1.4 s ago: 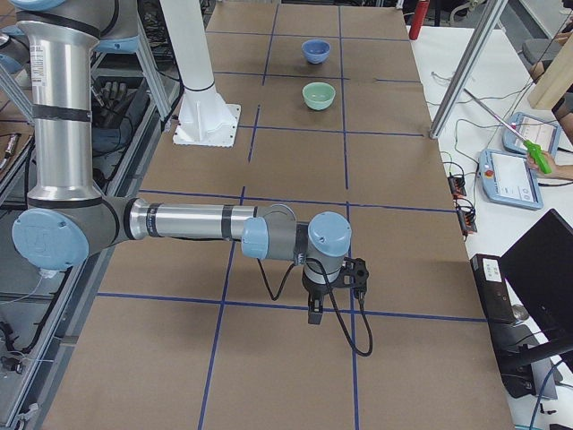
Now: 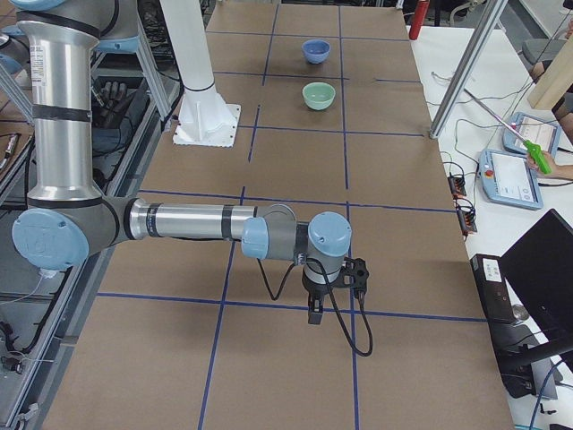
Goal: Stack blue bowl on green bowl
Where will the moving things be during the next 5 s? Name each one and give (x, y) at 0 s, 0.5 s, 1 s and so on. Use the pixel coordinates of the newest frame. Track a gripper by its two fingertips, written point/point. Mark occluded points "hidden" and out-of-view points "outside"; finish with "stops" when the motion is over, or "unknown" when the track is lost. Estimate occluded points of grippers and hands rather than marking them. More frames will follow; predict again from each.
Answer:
blue bowl: (315, 51) (315, 51) (315, 51) (315, 51) (315, 52) (316, 50) (319, 35) (321, 32) (319, 46) (318, 60) (317, 71)
right gripper: outside outside (319, 42)/(319, 38) (317, 43)/(317, 40) (316, 45)/(316, 42) (315, 44)/(315, 43) (318, 29)/(318, 27) (319, 26)/(319, 25) (317, 40)/(317, 38) (314, 54)/(314, 52) (314, 64)/(314, 63)

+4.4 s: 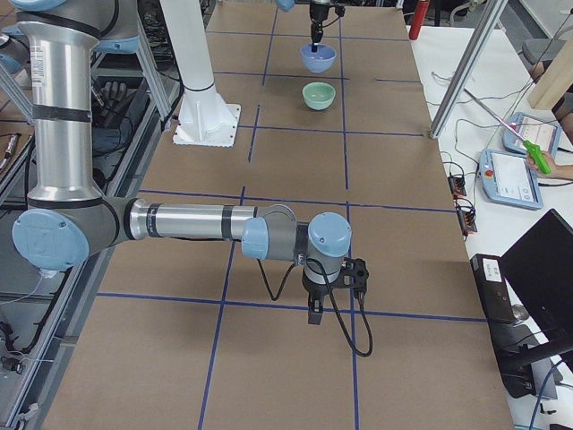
blue bowl: (318, 58) (317, 69) (317, 81) (317, 88) stops
right gripper: (314, 52)/(314, 50) (314, 63)/(314, 61) (314, 74)/(314, 72) (317, 76)/(317, 73) (323, 66)/(323, 62) (328, 55)/(328, 49) (329, 29)/(329, 25) (329, 7)/(329, 4) outside outside outside

